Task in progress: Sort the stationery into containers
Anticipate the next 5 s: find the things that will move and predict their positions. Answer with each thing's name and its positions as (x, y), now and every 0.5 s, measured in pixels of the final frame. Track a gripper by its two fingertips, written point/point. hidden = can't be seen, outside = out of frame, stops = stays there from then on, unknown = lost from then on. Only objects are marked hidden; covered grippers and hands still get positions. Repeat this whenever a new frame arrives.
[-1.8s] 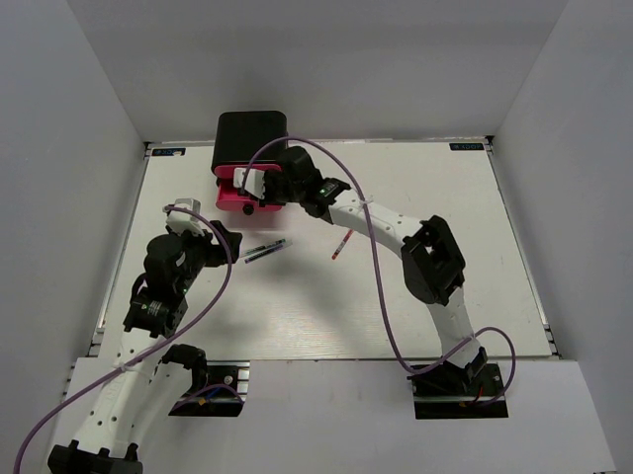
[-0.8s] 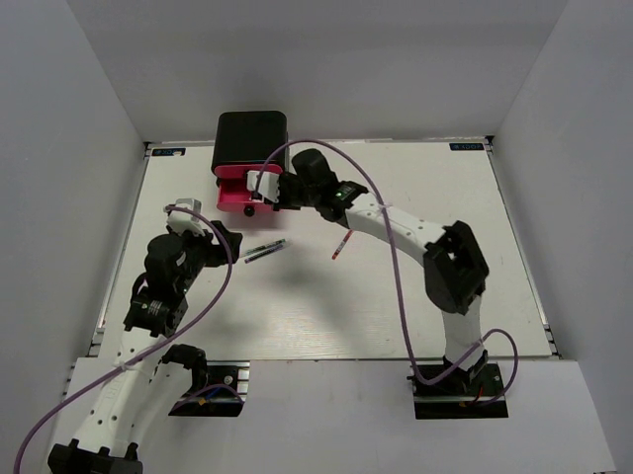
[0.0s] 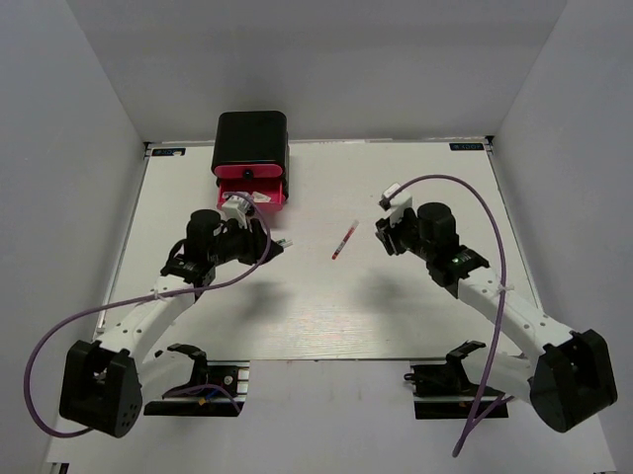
pink drawer with black knob: (250, 196) (250, 196) (250, 196) (251, 193) (252, 191) (253, 185) (254, 181) stops
robot's left gripper: (273, 245)/(283, 248) (263, 241)/(266, 240) (241, 247)/(252, 237) (241, 227)/(249, 217) (241, 221)/(247, 211) (244, 213)/(251, 204) (243, 204)/(250, 194) (241, 199)/(247, 189) (240, 211)/(242, 208) (245, 211)/(251, 207) (249, 216)/(257, 207)
robot's right gripper: (376, 232)/(386, 224) (389, 231)/(395, 227) (388, 233)/(394, 228) (389, 234)/(394, 230) stops

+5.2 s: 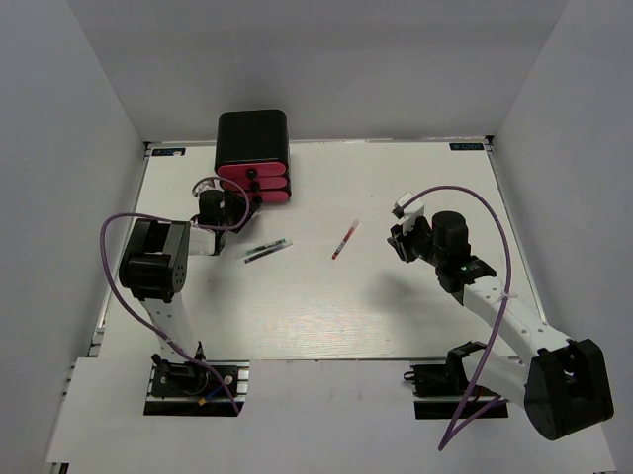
robot's left gripper: (250, 215)/(258, 205) (253, 208)/(259, 198) (253, 205)/(257, 196) (254, 205)/(257, 197) (254, 205)/(256, 202) (252, 219)/(256, 212) (253, 208)/(258, 199) (255, 207)/(260, 198) (256, 205)/(259, 196) stops

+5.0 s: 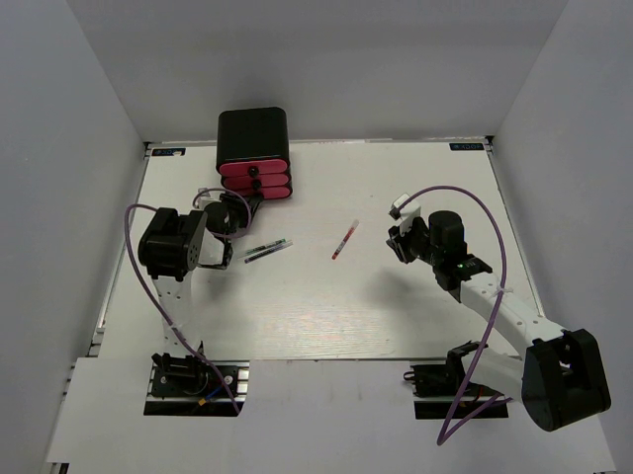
pink drawer with black knob: (258, 190) (258, 194) (257, 200) stops
robot's left gripper: (257, 201)/(258, 195) (256, 202)/(258, 196) (254, 217)/(255, 211) (246, 223)/(251, 211) (238, 217)/(238, 217) (243, 230)/(251, 229) (259, 246)/(268, 249) (256, 245)/(264, 247) stops

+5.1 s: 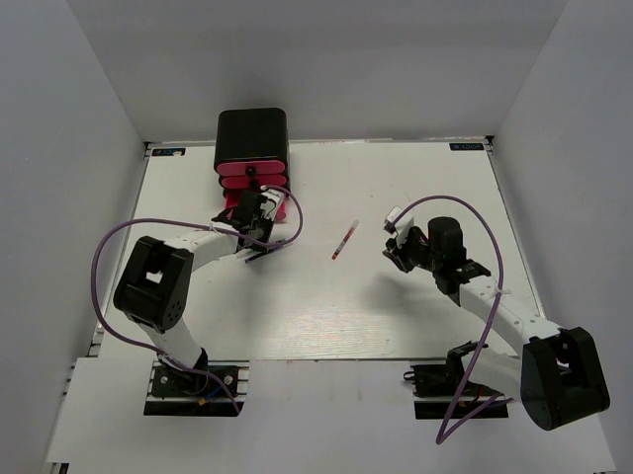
robot's left gripper: (259, 241)/(264, 244) (261, 244)/(267, 246) (262, 243)/(264, 244) (266, 243)/(266, 243) (264, 230)/(272, 234) (255, 244)/(266, 248) (260, 245)/(261, 246) (266, 234)/(267, 235) (269, 210)/(270, 210) (264, 194)/(264, 195) (258, 190)/(260, 192)

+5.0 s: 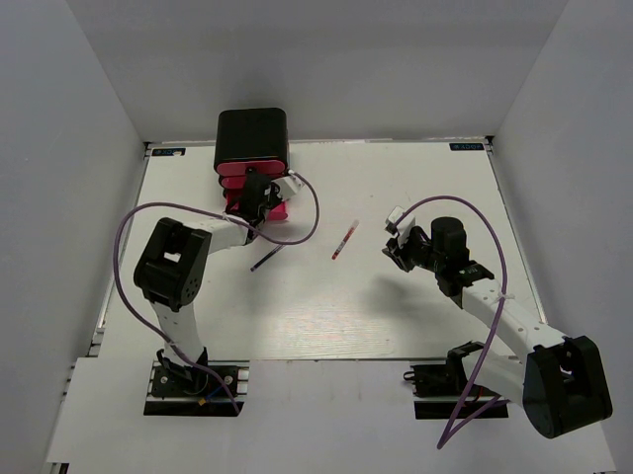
blue pen: (270, 255) (270, 255) (270, 255) (270, 255) (270, 255) (270, 254) (272, 246) (271, 201) (265, 199) hidden (256, 205)
robot's left gripper: (258, 190)/(259, 192) (247, 180)/(257, 190) (247, 178)/(265, 188) (259, 241)/(275, 251) (258, 255)/(276, 264) (266, 252)/(272, 255) (273, 247)/(273, 247) (270, 198)/(270, 198) (266, 191)/(266, 191) (266, 189)/(266, 189) (248, 192)/(257, 200)

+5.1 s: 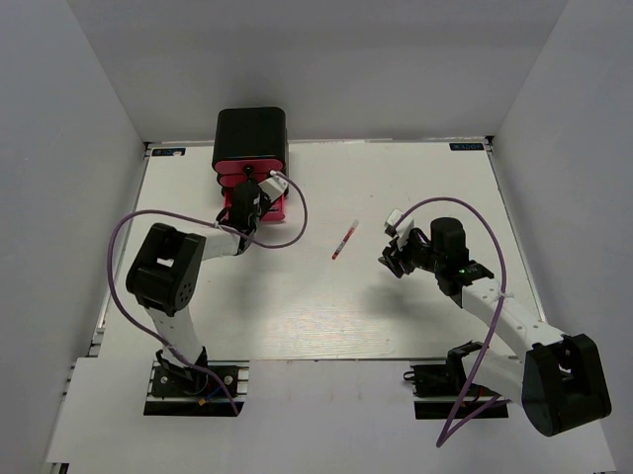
red pen: (345, 240) (345, 240) (345, 240) (345, 240) (345, 240) (345, 240) hidden hidden hidden hidden (257, 210)
robot's left gripper: (244, 190)/(256, 200) (237, 161)/(269, 171) (239, 228)/(269, 236) (222, 215)/(255, 223) (223, 215)/(255, 223) (222, 215)/(254, 222) (217, 213)/(250, 220) (202, 215)/(237, 218) (188, 215)/(224, 215) (189, 215)/(225, 215) (196, 219)/(231, 218)
robot's right gripper: (379, 258)/(389, 243) (375, 269)/(385, 249) (367, 276)/(365, 249) (356, 253)/(350, 235) (351, 245)/(345, 231) (350, 242)/(343, 234) (347, 243)/(347, 243) (312, 239)/(312, 239) (255, 197)/(255, 197) (252, 208)/(252, 196) (261, 195)/(261, 195)

